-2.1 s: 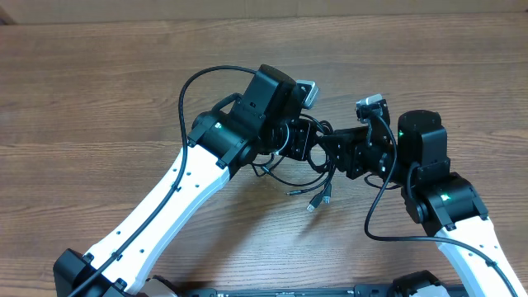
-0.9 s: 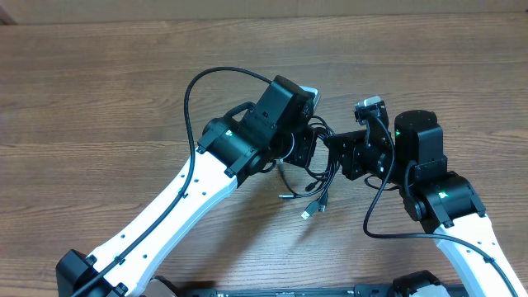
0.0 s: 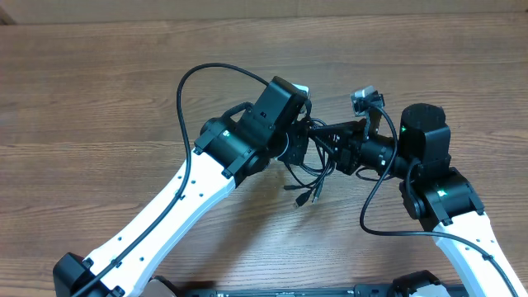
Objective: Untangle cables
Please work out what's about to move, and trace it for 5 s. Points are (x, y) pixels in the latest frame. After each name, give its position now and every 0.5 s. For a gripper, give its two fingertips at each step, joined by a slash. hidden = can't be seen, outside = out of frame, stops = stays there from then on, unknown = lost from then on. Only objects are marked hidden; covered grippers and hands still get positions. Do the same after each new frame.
black USB cable with black plugs: (314, 158) (313, 153) (325, 132) (344, 125) (315, 145) (319, 151) (334, 153) (346, 154) (343, 151) (346, 155) (335, 154)
long black cable with silver plugs: (310, 155) (308, 151) (307, 148) (304, 152) (301, 154) (305, 160) (311, 166) (315, 171) (314, 171) (316, 172) (307, 172)
thin black cable with grey plug: (308, 161) (307, 157) (307, 154) (304, 157) (302, 158) (308, 156) (318, 154) (323, 151) (310, 148) (314, 153) (303, 151)
robot's left gripper: (296, 139)/(296, 139) (290, 133)/(291, 133) (285, 133)/(286, 133) (283, 139)/(284, 139) (280, 140)/(280, 140) (279, 139)/(279, 139) (301, 134)/(301, 134) (330, 139)/(330, 139) (324, 134)/(324, 134) (333, 141)/(333, 141) (310, 136)/(311, 136)
robot's right gripper: (312, 131)/(312, 131) (317, 121)/(317, 121) (342, 103)/(342, 103) (379, 90)/(379, 91) (444, 84)/(444, 85) (452, 98)/(454, 102) (413, 128)/(417, 132) (365, 142)/(374, 141) (354, 149)/(375, 142) (351, 150)/(363, 143) (355, 153)/(358, 151)

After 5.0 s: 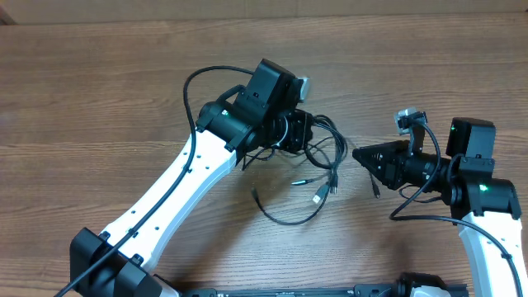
black USB cable with black plugs: (335, 154) (340, 156) (348, 161) (348, 155) (342, 146) (338, 148) (337, 153) (335, 158) (336, 160) (336, 162) (333, 165)
long black cable with silver plugs: (307, 172) (312, 174) (317, 178) (317, 176) (316, 172) (317, 174) (318, 177) (319, 179) stops
thin black cable with grey plug: (303, 151) (307, 153) (316, 160) (314, 154) (311, 147) (314, 151) (317, 155) (319, 159) (321, 161) (321, 163) (320, 165)
robot's left gripper: (310, 136)/(311, 136) (325, 142)/(325, 142) (337, 150)/(337, 151) (328, 138)/(329, 138) (299, 127)/(299, 127) (266, 161)/(266, 161) (267, 167)/(267, 167) (279, 127)/(300, 116) (299, 101)/(336, 121) (293, 89)/(323, 118) (301, 112)/(310, 153)
robot's right gripper: (355, 153)/(358, 151) (347, 157)/(367, 147) (358, 152)/(358, 152) (355, 162)/(355, 162) (354, 164)/(354, 164) (352, 164)/(352, 164) (359, 160)/(359, 160) (351, 162)/(351, 162) (345, 165)/(345, 165) stops

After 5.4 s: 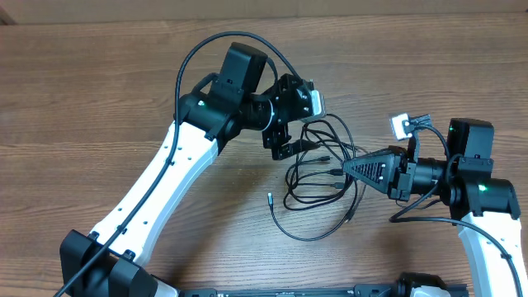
black USB cable with black plugs: (332, 167) (330, 172) (332, 171) (332, 172) (329, 150) (320, 95) (322, 108) (328, 120) (349, 132) (343, 135) (270, 115)
long black cable with silver plugs: (318, 184) (318, 185) (319, 185) (319, 187) (322, 165) (323, 107) (325, 117) (332, 134) (350, 145) (343, 152) (276, 149)
thin black cable with grey plug: (319, 167) (320, 169) (321, 167) (322, 168) (321, 148) (314, 99) (315, 114) (321, 126) (339, 138) (333, 143) (267, 136)
robot's left gripper: (313, 101)/(319, 146) (325, 104)/(328, 132) (331, 107)/(334, 124) (346, 98)/(349, 145) (348, 116)/(348, 116) (287, 60)/(287, 60) (301, 78)/(302, 78) (295, 86)/(295, 86) (331, 118)/(331, 118) (259, 128)/(259, 128) (219, 117)/(220, 117)
robot's right gripper: (343, 166)/(343, 166) (344, 170)/(344, 170) (344, 170)/(344, 170) (344, 171)/(344, 171) (344, 169)/(344, 169) (342, 172)/(346, 159) (342, 154)/(358, 142) (355, 131)/(385, 124) (364, 122)/(398, 117) (408, 113)/(454, 122) (409, 117)/(454, 128)

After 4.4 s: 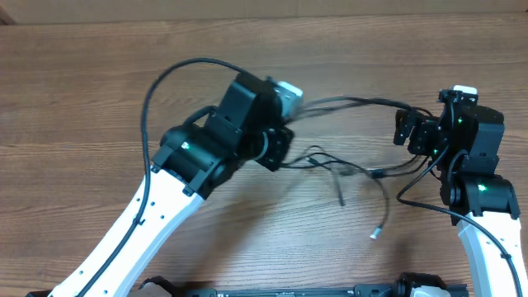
black USB cable with black plugs: (358, 139) (285, 119) (272, 111) (303, 118) (327, 126) (337, 130) (347, 134) (351, 136) (351, 136) (353, 134) (348, 131)
long black cable with silver plugs: (356, 153) (289, 150) (277, 148) (303, 150) (323, 154) (330, 159) (338, 163) (341, 165) (341, 165) (341, 163) (342, 153)
thin black cable with grey plug: (346, 144) (281, 137) (269, 133) (297, 136) (318, 142) (326, 148) (334, 153) (337, 155) (337, 155) (339, 153) (337, 149)
robot's left gripper: (286, 136)/(286, 136) (218, 117)/(219, 117) (239, 116)/(240, 116) (287, 129)/(288, 129) (311, 123)/(312, 123) (334, 139)/(335, 139) (344, 149)/(344, 149) (343, 151)/(343, 151) (343, 150)/(344, 150) (305, 128)/(342, 153) (266, 118)/(306, 138)
robot's right gripper: (401, 113)/(446, 120) (414, 114)/(459, 125) (380, 122)/(419, 127) (350, 129)/(372, 128) (355, 115)/(355, 137) (356, 118)/(355, 132) (356, 119)/(355, 129) (356, 122)/(356, 123) stops

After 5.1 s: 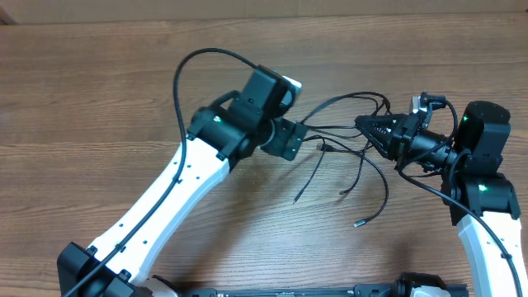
black USB cable with black plugs: (346, 130) (340, 136) (343, 135) (364, 113) (374, 99) (407, 99) (449, 140) (460, 163) (449, 151) (442, 138) (460, 136)
long black cable with silver plugs: (342, 150) (320, 145) (315, 150) stops
thin black cable with grey plug: (337, 148) (320, 157) (309, 157) stops
robot's left gripper: (257, 118)/(297, 136) (239, 115)/(280, 130) (239, 118)/(280, 131) (246, 120)/(286, 134) stops
robot's right gripper: (357, 122)/(357, 122) (357, 122)/(357, 122) (357, 119)/(357, 119) (376, 80)/(376, 80) (411, 45)/(411, 45) (442, 37)/(441, 37) (518, 103)/(518, 103) outside (499, 109)/(499, 109) (486, 106)/(486, 106) (501, 95)/(501, 95)

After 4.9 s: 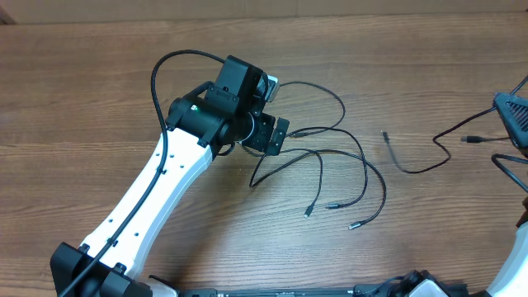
black USB cable with black plugs: (462, 134) (452, 143) (447, 150) (452, 157) (474, 170) (481, 175) (485, 177) stops
robot's right gripper: (500, 95)/(500, 95) (501, 93)/(501, 93) (503, 95)/(503, 95) (520, 113)/(512, 117) outside outside outside outside (487, 124)/(485, 162) (463, 125)/(471, 162) (449, 141)/(459, 177)

